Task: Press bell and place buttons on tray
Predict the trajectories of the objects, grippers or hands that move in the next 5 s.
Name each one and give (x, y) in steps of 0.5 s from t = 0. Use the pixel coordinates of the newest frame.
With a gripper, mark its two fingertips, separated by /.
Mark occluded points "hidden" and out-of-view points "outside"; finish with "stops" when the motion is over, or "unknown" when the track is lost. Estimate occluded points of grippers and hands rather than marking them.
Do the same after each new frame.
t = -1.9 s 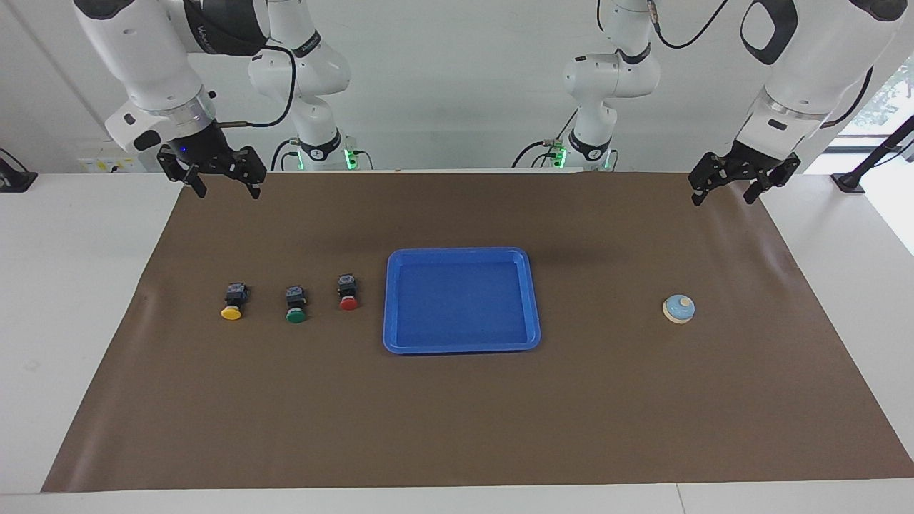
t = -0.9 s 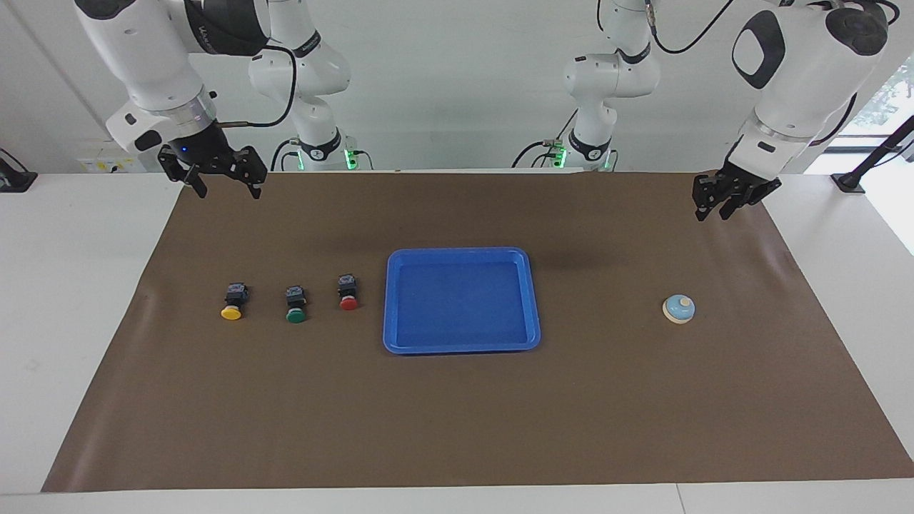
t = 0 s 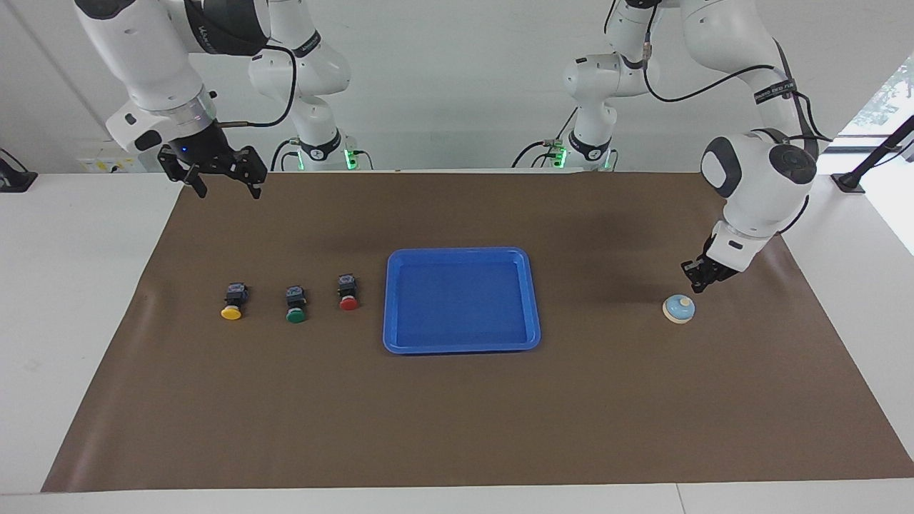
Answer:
robot's left gripper: (697, 289)/(697, 289) (688, 300)/(688, 300) (687, 297)/(687, 297) (706, 252)/(739, 248) (702, 209)/(748, 205) stops
robot's right gripper: (205, 193)/(255, 195) (205, 193)/(255, 195) (205, 193)/(255, 195) (204, 193)/(254, 195) (188, 197)/(238, 198) (187, 234)/(232, 236) (204, 258)/(246, 261) (211, 271)/(251, 274) (212, 276)/(250, 279) (209, 284)/(246, 286) (223, 288)/(245, 289)

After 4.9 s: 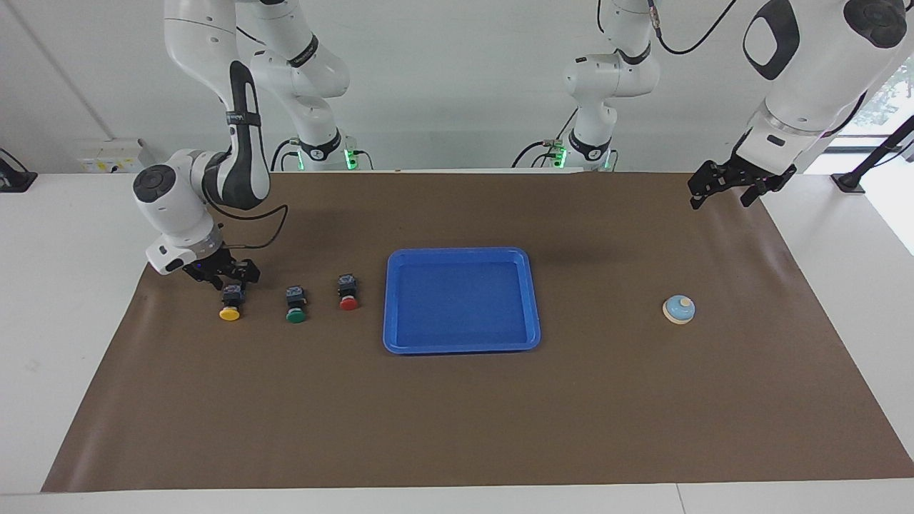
yellow push button: (231, 303) (230, 303) (227, 304) (227, 305) (228, 302) (335, 290) (413, 292) stops
robot's right gripper: (220, 287)/(246, 288) (221, 288)/(252, 288) (221, 288)/(258, 289) (226, 297)/(242, 297) (224, 291)/(242, 291) (327, 279)/(346, 280) (412, 282)/(429, 283) (407, 288)/(431, 290) (344, 284)/(386, 285) (257, 301)/(301, 294) (273, 302)/(313, 296)

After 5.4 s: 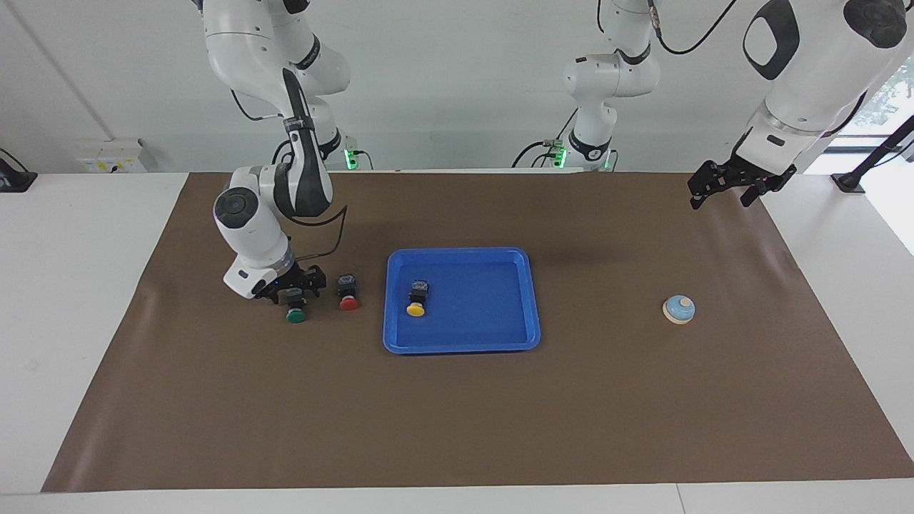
green push button: (296, 304) (296, 305) (363, 290) (441, 272) (454, 282) (453, 288) stops
robot's right gripper: (278, 301)/(315, 295) (290, 302)/(307, 300) (360, 283)/(378, 282) (437, 267)/(454, 268) (445, 279)/(462, 279) (445, 281)/(462, 282) (432, 280)/(469, 281) (360, 289)/(401, 284) (318, 304)/(356, 296) (322, 299)/(360, 290) (327, 296)/(363, 291)

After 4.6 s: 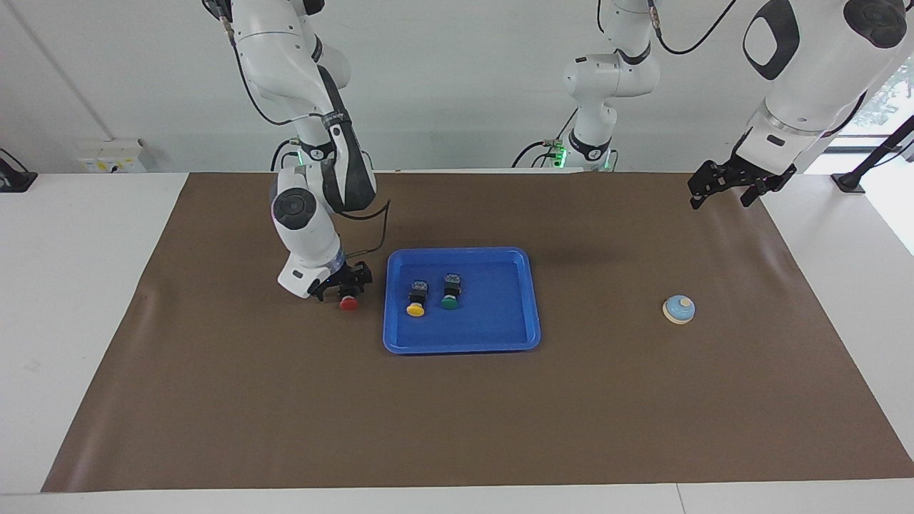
red push button: (347, 293) (348, 293) (351, 292) (373, 288) (445, 271) (481, 282) (485, 289) stops
robot's right gripper: (322, 298)/(360, 290) (327, 295)/(363, 291) (342, 294)/(359, 292) (356, 291)/(374, 288) (439, 273)/(456, 273) (470, 284)/(487, 284) (466, 285)/(495, 286) (411, 272)/(455, 274) (253, 241)/(302, 236) (184, 194)/(237, 191) (202, 200)/(253, 197)

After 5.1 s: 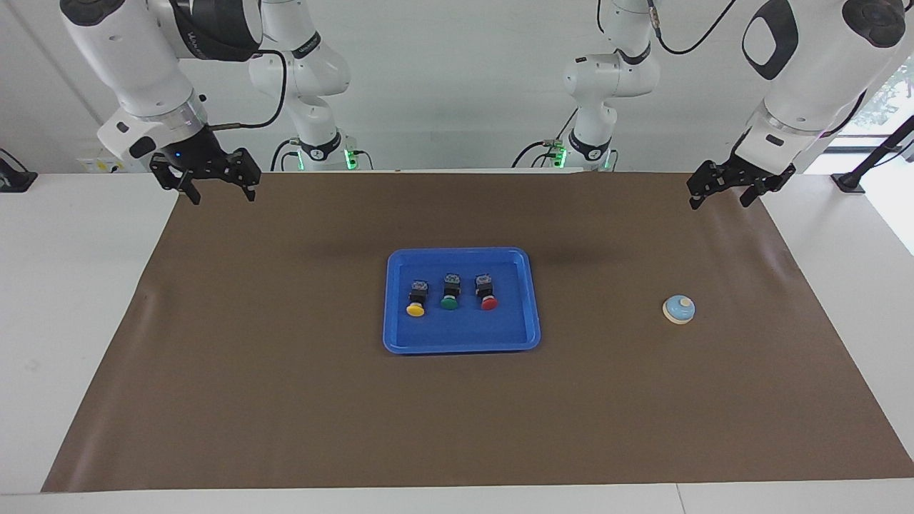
robot's left gripper: (696, 205)/(742, 202) (697, 206)/(743, 203) (697, 207)/(744, 204) (697, 207)/(744, 204) (695, 224)/(731, 222) (702, 258)/(702, 258) (685, 287)/(685, 287) (687, 298)/(687, 298) (686, 301)/(686, 301) (707, 257)/(715, 257) (696, 199)/(739, 197)

